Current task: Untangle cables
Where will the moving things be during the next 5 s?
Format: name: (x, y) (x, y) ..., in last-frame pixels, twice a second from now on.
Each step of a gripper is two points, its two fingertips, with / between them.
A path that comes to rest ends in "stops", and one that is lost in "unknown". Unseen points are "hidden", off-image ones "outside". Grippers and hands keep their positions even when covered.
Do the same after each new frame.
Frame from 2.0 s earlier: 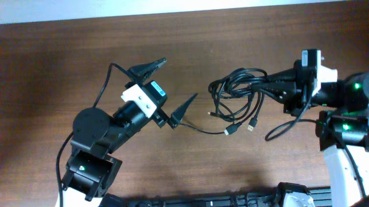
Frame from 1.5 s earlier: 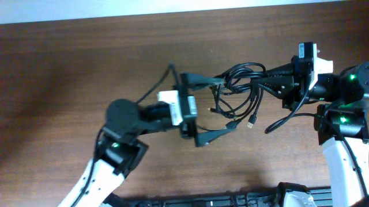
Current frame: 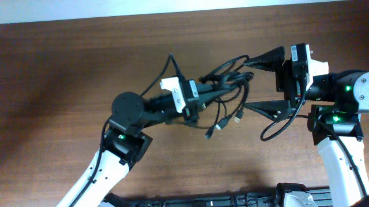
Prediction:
black cable with small plugs: (220, 95) (213, 91) (217, 88) (221, 87) (226, 92) (228, 94) (226, 93) (224, 83) (209, 59) (226, 78) (230, 82)
black cable with large plugs: (226, 91) (218, 86) (220, 83) (224, 83) (229, 88) (231, 90) (229, 90) (227, 80) (211, 54) (229, 76) (233, 80)
black USB cable: (229, 89) (221, 85) (224, 81) (228, 81) (232, 86) (234, 89) (233, 88) (230, 79) (215, 52) (232, 74) (236, 79)
robot's left gripper: (231, 90)/(231, 90) (225, 90)/(225, 90) (214, 67)/(214, 67) (225, 76)/(225, 76) (236, 83)/(236, 83) (235, 85)/(235, 85) (235, 84)/(236, 86) (232, 76)/(232, 76) (193, 34)/(193, 34) (224, 62)/(224, 62) (228, 66)/(228, 66)
robot's right gripper: (245, 103)/(243, 64) (243, 99)/(243, 68) (243, 98)/(242, 64) (243, 101)/(242, 61) (239, 88)/(239, 72) (245, 81)/(245, 74) (245, 77)/(245, 77) (245, 74)/(245, 74) (240, 81)/(240, 81) (245, 90)/(245, 67) (243, 83)/(243, 74)

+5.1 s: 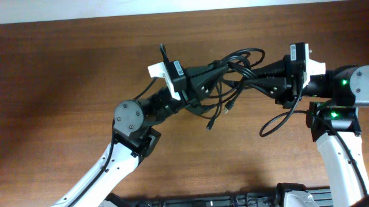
black cable with small plugs: (231, 83) (228, 81) (227, 83) (228, 86) (228, 90) (233, 94) (234, 100) (215, 104) (198, 71) (187, 81) (191, 84)
black cable with large plugs: (234, 81) (231, 78) (231, 80) (233, 84) (234, 87) (240, 91) (241, 96) (220, 100) (199, 66) (188, 78) (191, 82)
black USB cable: (236, 79) (235, 77) (235, 78) (236, 82) (238, 85) (243, 89) (244, 95) (225, 97) (201, 61) (194, 76) (201, 80)
robot's left gripper: (228, 66)/(228, 66) (224, 62)/(224, 62) (226, 64)/(226, 64) (189, 37)/(189, 37) (230, 69)/(230, 69) (219, 60)/(219, 60) (244, 94)/(244, 94) (218, 79)/(218, 79) (182, 36)/(182, 36) (173, 68)/(173, 68) (189, 88)/(189, 88)
robot's right gripper: (243, 80)/(243, 76) (246, 78)/(247, 73) (247, 76)/(247, 76) (245, 79)/(245, 76) (251, 68)/(262, 37) (249, 64)/(281, 36) (256, 48)/(295, 24) (259, 84)/(290, 63) (235, 106)/(258, 83) (220, 72)/(240, 64) (224, 56)/(250, 52)

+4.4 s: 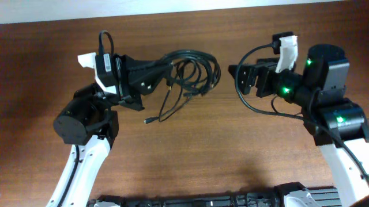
black cable with small plugs: (186, 81) (190, 84) (195, 87) (157, 73) (124, 65) (54, 70) (133, 83) (161, 93) stops
black cable with large plugs: (188, 78) (190, 82) (193, 85) (154, 72) (121, 65) (51, 63) (134, 79) (174, 99) (178, 102) stops
black USB cable: (193, 75) (199, 79) (206, 84) (171, 71) (138, 65) (61, 66) (142, 72) (205, 86) (214, 89) stops
robot's left gripper: (172, 64)/(172, 64) (193, 80)/(193, 80) (158, 82)/(158, 82) (97, 58)/(97, 58) (29, 44)/(29, 44) outside (135, 39)/(135, 39) (142, 74)/(170, 81) (99, 92)/(134, 97) (100, 98)/(135, 103) (101, 100)/(135, 106)
robot's right gripper: (229, 68)/(253, 63) (218, 61)/(240, 55) (258, 64)/(283, 69) (284, 76)/(311, 85) (283, 78)/(310, 87) (286, 81)/(315, 85) (278, 77)/(305, 79) (271, 77)/(294, 79) (219, 77)/(239, 70) (200, 83)/(220, 84) (202, 78)/(217, 78)

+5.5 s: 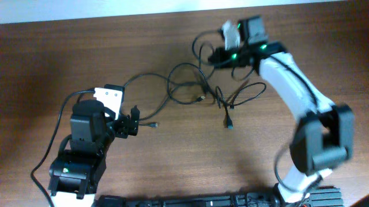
black cable with small plugs: (164, 87) (239, 101) (314, 115) (356, 117) (351, 101) (349, 98) stops
black cable with large plugs: (178, 102) (178, 102) (178, 102) (178, 102) (178, 102) (178, 102) (179, 66) (294, 64) (334, 59) (341, 63) (336, 67)
black USB cable: (214, 89) (215, 88) (215, 88) (215, 87) (215, 87) (215, 87) (215, 87) (219, 85) (229, 86) stops
robot's right gripper: (208, 61)/(208, 61) outside outside outside (322, 54)/(344, 72) (200, 95)/(223, 89) (214, 72)/(214, 72) outside outside outside (317, 20)/(341, 31)

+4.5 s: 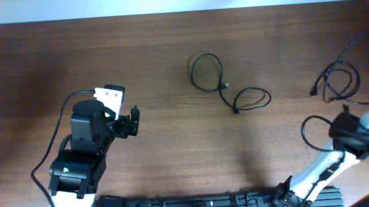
black cable with large plugs: (341, 63) (336, 67) (330, 72) (324, 76) stops
black USB cable: (227, 86) (227, 86) (227, 86) (227, 86) (231, 74) (274, 14) (295, 38) (304, 43) stops
robot's right gripper: outside (317, 20)/(341, 31) (208, 81)/(220, 71) (212, 58)/(223, 48) (215, 63)/(228, 54) outside outside/(338, 4) (262, 53)/(293, 56) (249, 81)/(282, 80) (258, 68)/(294, 67) (251, 102)/(279, 101)

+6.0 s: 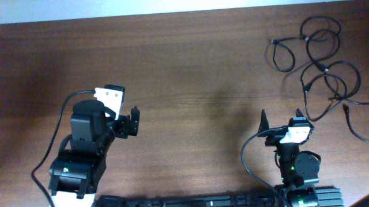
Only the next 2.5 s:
robot's left gripper: (101, 102)/(135, 107) (101, 103)/(135, 109) (111, 111)/(144, 116) (110, 121)/(141, 124) (97, 122)/(129, 122) (97, 122)/(129, 122)

